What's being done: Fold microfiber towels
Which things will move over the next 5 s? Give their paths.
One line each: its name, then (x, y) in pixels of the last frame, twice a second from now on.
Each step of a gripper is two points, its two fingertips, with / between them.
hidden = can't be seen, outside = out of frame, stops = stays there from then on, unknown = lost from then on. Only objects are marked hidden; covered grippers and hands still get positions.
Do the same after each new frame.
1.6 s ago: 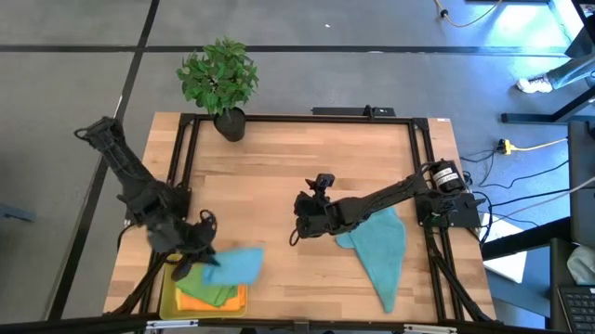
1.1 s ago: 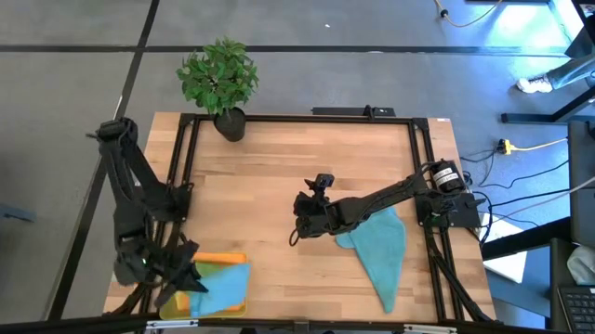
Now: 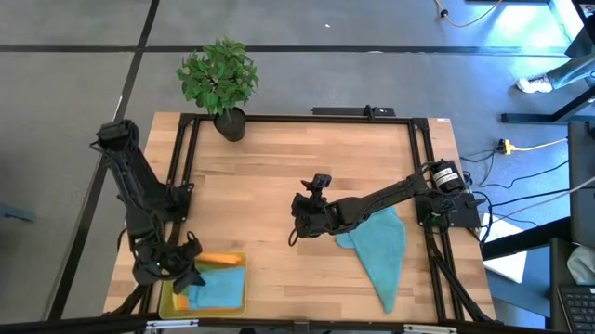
robot's left gripper: (204, 284)/(204, 284) (194, 280)/(194, 283) (196, 265)/(195, 269) (228, 229)/(226, 235) (252, 229)/(250, 232) (263, 229)/(262, 230) stops
robot's right gripper: (297, 193)/(302, 181) (297, 195)/(301, 183) (294, 196)/(298, 184) (295, 207)/(296, 195) (329, 211)/(332, 202) (345, 231)/(346, 223) (349, 233)/(351, 224) (350, 234)/(352, 226) (350, 232)/(350, 231) (344, 231)/(344, 229) (341, 233)/(342, 227)

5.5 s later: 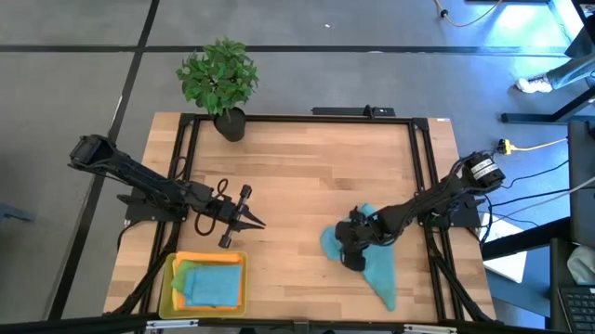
light blue microfiber towel: (365, 249) (365, 249) (366, 248) (368, 246) (369, 244) (371, 242) (365, 237) (352, 229) (343, 227) stops
robot's left gripper: (265, 226)/(265, 228) (265, 227)/(265, 227) (267, 220)/(267, 222) (268, 219)/(267, 221) (268, 220)/(267, 221) (268, 220)/(267, 221) (268, 220)/(267, 221) (280, 218)/(278, 227) (306, 221)/(303, 232) (318, 220)/(317, 230) (325, 223)/(323, 234)
robot's right gripper: (340, 250)/(342, 239) (343, 262)/(345, 246) (355, 279)/(359, 264) (364, 271)/(369, 256) (368, 271)/(375, 256) (376, 268)/(380, 258) (379, 259)/(379, 259) (342, 233)/(342, 233) (333, 235)/(333, 235) stops

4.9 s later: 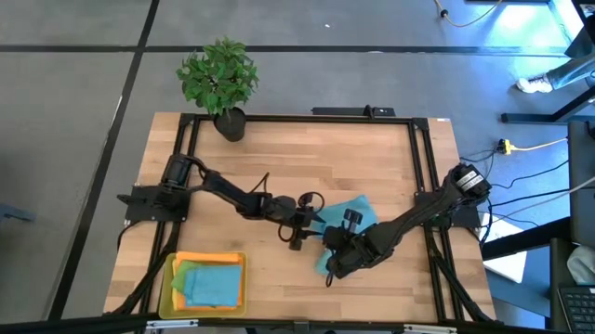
light blue microfiber towel: (341, 227) (338, 230) (335, 229) (332, 224) (316, 212) (304, 210) stops
robot's left gripper: (325, 224)/(323, 234) (323, 218)/(321, 231) (322, 217)/(322, 222) (319, 203)/(319, 203) (312, 177)/(312, 177) (306, 174)/(306, 174) stops
robot's right gripper: (331, 237)/(331, 237) (328, 240)/(328, 240) (331, 242)/(331, 242) (344, 235)/(344, 235) (350, 206)/(354, 200) (338, 222)/(343, 213) (333, 222)/(336, 215) (331, 224)/(335, 217) (330, 226)/(333, 219) (331, 226)/(332, 223) (330, 227)/(330, 226)

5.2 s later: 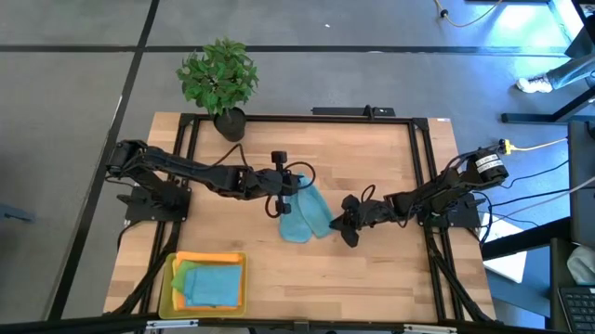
light blue microfiber towel: (305, 212) (305, 212) (304, 212) (304, 207) (304, 187) (305, 166) (302, 165) (298, 178) (294, 189) (293, 191) (292, 193)
robot's left gripper: (303, 177)/(303, 177) (303, 175)/(303, 175) (303, 175)/(303, 175) (302, 176)/(302, 176) (297, 168)/(297, 168) (283, 133)/(283, 133) (269, 93)/(269, 93) (254, 154)/(254, 154) (247, 220)/(247, 220) (242, 232)/(242, 232) (255, 192)/(255, 192)
robot's right gripper: (329, 227)/(330, 224) (331, 230)/(333, 226) (324, 234)/(327, 229) (323, 234)/(324, 231) (326, 212)/(326, 212) (329, 159)/(329, 159) (348, 110)/(348, 110) (340, 163)/(340, 163) (335, 232)/(335, 232) (329, 243)/(329, 243) (335, 192)/(335, 192)

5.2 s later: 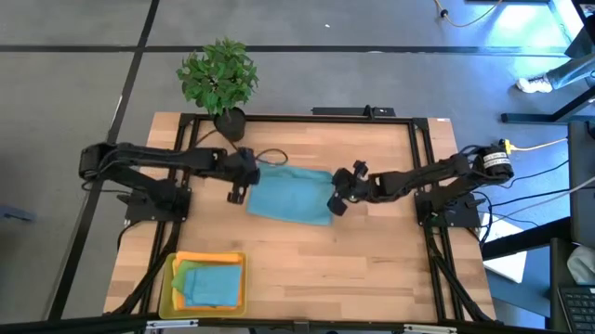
light blue microfiber towel: (291, 194) (292, 192) (293, 192) (293, 192) (293, 192) (294, 191) (295, 189) (299, 185) (303, 180) stops
robot's left gripper: (255, 180)/(255, 180) (258, 177)/(258, 177) (260, 168)/(259, 171) (268, 176)/(268, 182) (265, 190)/(264, 196) (262, 193)/(261, 198) (262, 186)/(261, 191) (265, 173)/(265, 178) (267, 182)/(267, 186) (268, 186)/(267, 189) (266, 180)/(266, 181)
robot's right gripper: (333, 183)/(333, 183) (332, 181)/(332, 181) (335, 179)/(337, 175) (321, 183)/(325, 177) (325, 181)/(326, 180) (327, 177)/(328, 177) (321, 185)/(321, 185) (324, 221)/(324, 221) (341, 185)/(341, 184) (321, 189)/(321, 188) (327, 193)/(328, 192)

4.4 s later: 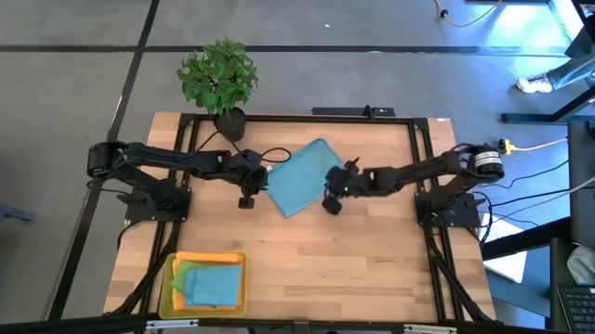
robot's left gripper: (268, 186)/(267, 190) (267, 179)/(267, 182) (271, 181)/(271, 181) (281, 209)/(281, 210) (273, 208)/(272, 210) (276, 212)/(271, 220) (277, 211)/(272, 219) (278, 212)/(274, 219) (276, 215)/(275, 215) (275, 208)/(275, 208) (274, 201)/(274, 201)
robot's right gripper: (326, 185)/(326, 185) (318, 199)/(319, 198) (337, 178)/(338, 177) (340, 161)/(340, 160) (331, 187)/(332, 185) (328, 192)/(328, 190) stops

